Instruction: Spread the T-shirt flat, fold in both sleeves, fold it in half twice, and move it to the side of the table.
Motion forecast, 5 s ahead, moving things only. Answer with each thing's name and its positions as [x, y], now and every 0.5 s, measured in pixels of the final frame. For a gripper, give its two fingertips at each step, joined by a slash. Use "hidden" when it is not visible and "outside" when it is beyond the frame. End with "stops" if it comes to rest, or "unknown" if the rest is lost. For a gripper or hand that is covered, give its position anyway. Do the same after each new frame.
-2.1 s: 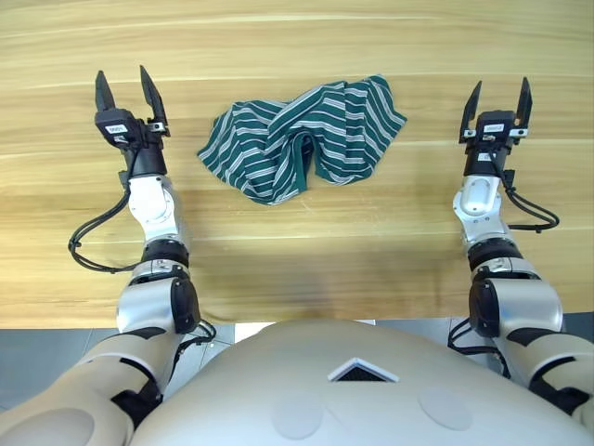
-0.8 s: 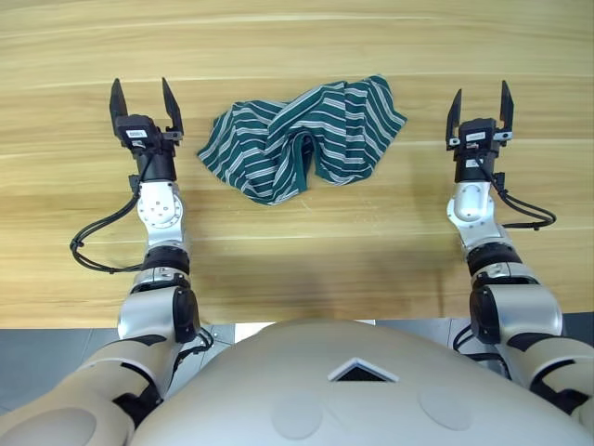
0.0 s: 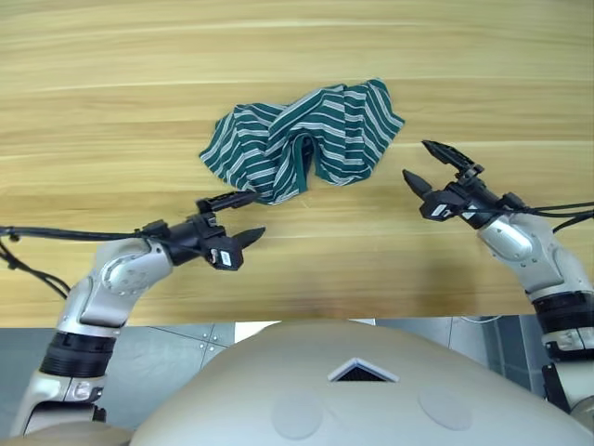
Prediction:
green striped T-shirt: [303, 139] [303, 139] [303, 139] [303, 139] [303, 140] [303, 139] [304, 137] [339, 128] [345, 91] [325, 48] [316, 135]
left gripper: [261, 193]/[265, 228] [261, 190]/[263, 216] [262, 186]/[261, 204] [263, 183]/[260, 194] [265, 180]/[262, 191] [265, 175]/[262, 185] [261, 166]/[259, 172] [221, 115]/[222, 123] [210, 89]/[212, 96] [237, 102]/[239, 106] [232, 198]/[232, 203]
right gripper: [403, 169]/[422, 140] [392, 172]/[406, 144] [382, 174]/[390, 147] [372, 175]/[377, 149] [366, 168]/[371, 143] [366, 163]/[370, 144] [375, 160]/[376, 152] [480, 87]/[485, 80] [499, 27]/[507, 20] [427, 22]/[432, 17] [421, 192]/[423, 188]

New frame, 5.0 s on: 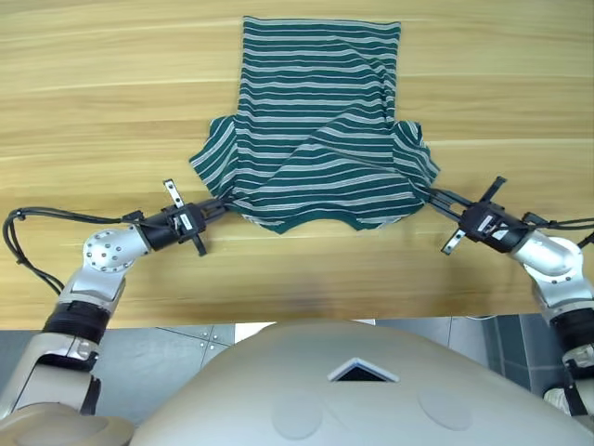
green striped T-shirt: [316, 135] [318, 137] [317, 143] [315, 149] stops
left gripper: [232, 198]/[232, 203] [228, 203]/[244, 224] [243, 201]/[255, 223] [258, 200]/[267, 222] [267, 199]/[274, 221] [268, 198]/[275, 219] [182, 174]/[197, 194] [158, 182]/[168, 201] [197, 185]/[200, 205] [207, 179]/[208, 194] [206, 182]/[206, 190]
right gripper: [421, 192]/[423, 188] [414, 222]/[431, 192] [406, 190]/[423, 162] [399, 158]/[416, 132] [413, 111]/[439, 88] [459, 40]/[506, 25] [456, 54]/[505, 34] [438, 96]/[481, 70] [439, 107]/[481, 81] [442, 110]/[483, 84] [441, 112]/[483, 86]

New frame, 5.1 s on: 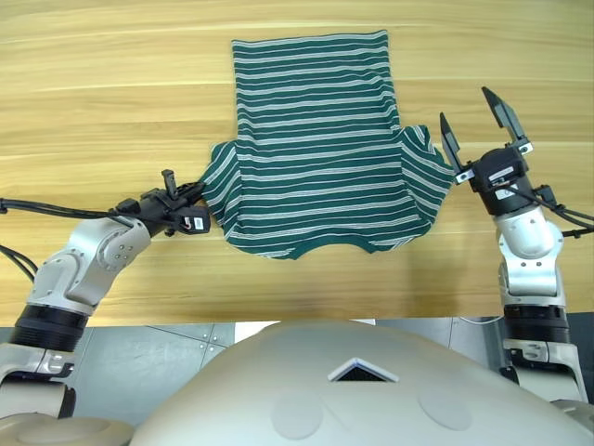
left gripper: [206, 183]/[205, 189] [219, 178]/[219, 183] [246, 178]/[246, 183] [264, 169]/[268, 180] [240, 118]/[260, 147] [197, 66]/[237, 104] [195, 72]/[238, 106] [214, 84]/[253, 118] [223, 91]/[260, 124] [225, 95]/[260, 127] [229, 100]/[263, 131]
right gripper: [441, 112]/[483, 86] [435, 117]/[475, 91] [428, 122]/[465, 96] [421, 127]/[457, 101] [445, 149]/[477, 123] [472, 179]/[493, 154] [448, 179]/[458, 157] [449, 171]/[452, 157] [438, 158]/[438, 152] [406, 152]/[407, 146] [385, 169]/[389, 157]

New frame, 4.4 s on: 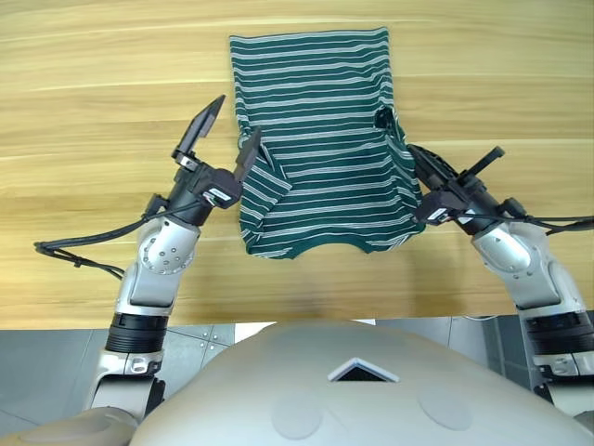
green striped T-shirt: [322, 146] [322, 146] [321, 146] [321, 146] [323, 147] [323, 148] [323, 148] [322, 149] [315, 160] [311, 147] [309, 119]
left gripper: [225, 95]/[260, 126] [228, 99]/[263, 131] [228, 123]/[257, 154] [216, 203]/[228, 231] [254, 216]/[254, 246] [262, 223]/[261, 245] [265, 231]/[264, 244] [266, 239]/[265, 243] [251, 232]/[251, 237] [236, 168]/[238, 174] [223, 96]/[227, 101]
right gripper: [408, 150]/[409, 144] [388, 167]/[392, 156] [389, 180]/[396, 165] [447, 184]/[459, 166] [443, 210]/[452, 194] [434, 216]/[440, 203] [427, 218]/[429, 209] [419, 221]/[418, 216] [418, 221]/[419, 215] [420, 151]/[423, 145] [407, 68]/[411, 63]

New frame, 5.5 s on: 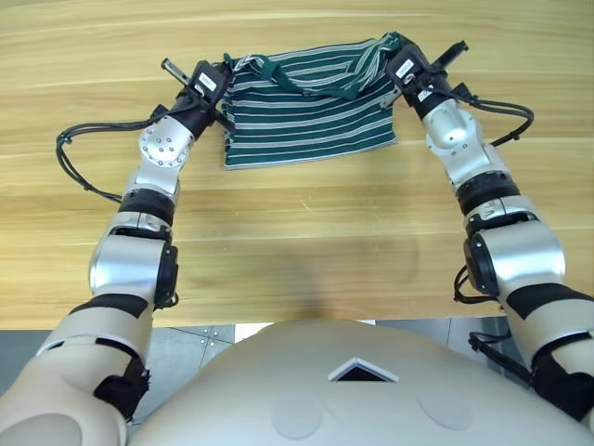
green striped T-shirt: [309, 106] [308, 105] [309, 105] [301, 111] [319, 145] [327, 167] [343, 176] [353, 183] stops
left gripper: [226, 62]/[230, 66] [207, 59]/[229, 77] [229, 23]/[258, 62] [225, 61]/[244, 97] [238, 122]/[258, 166] [194, 107]/[246, 158] [200, 122]/[237, 165] [267, 205]/[267, 243] [298, 222]/[288, 255] [298, 229]/[291, 249] [299, 236]/[295, 243]
right gripper: [392, 43]/[397, 38] [377, 39]/[392, 26] [361, 49]/[387, 24] [360, 102]/[387, 73] [354, 144]/[378, 116] [343, 214]/[362, 186] [379, 222]/[395, 195] [425, 190]/[455, 156] [428, 248]/[440, 223] [409, 263]/[417, 241] [391, 277]/[394, 259]

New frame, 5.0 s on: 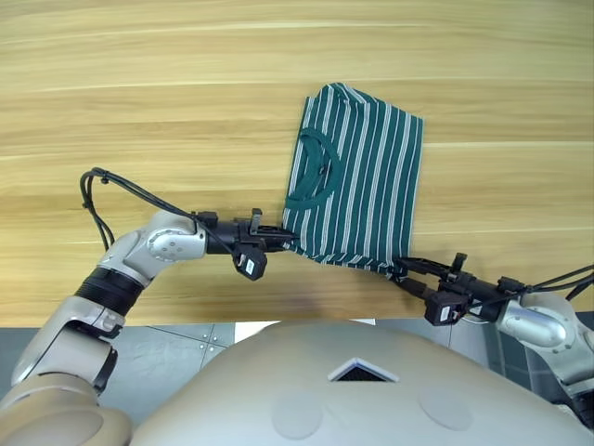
green striped T-shirt: [353, 183] [349, 180] [346, 178] [346, 155] [348, 141] [349, 131] [350, 122] [350, 122] [349, 120] [395, 118] [466, 124]
left gripper: [299, 236]/[295, 243] [301, 243]/[298, 249] [305, 242]/[304, 248] [296, 176]/[296, 184] [294, 121]/[297, 131] [287, 92]/[296, 109] [270, 64]/[285, 84] [215, 48]/[240, 61] [186, 69]/[221, 81] [193, 97]/[227, 107] [191, 110]/[225, 119]
right gripper: [391, 277]/[394, 259] [401, 261]/[402, 254] [411, 240]/[412, 233] [415, 184]/[418, 176] [414, 132]/[421, 120] [405, 103]/[420, 82] [397, 73]/[422, 48] [378, 63]/[417, 43] [308, 111]/[345, 78] [388, 92]/[418, 82] [479, 110]/[496, 93]

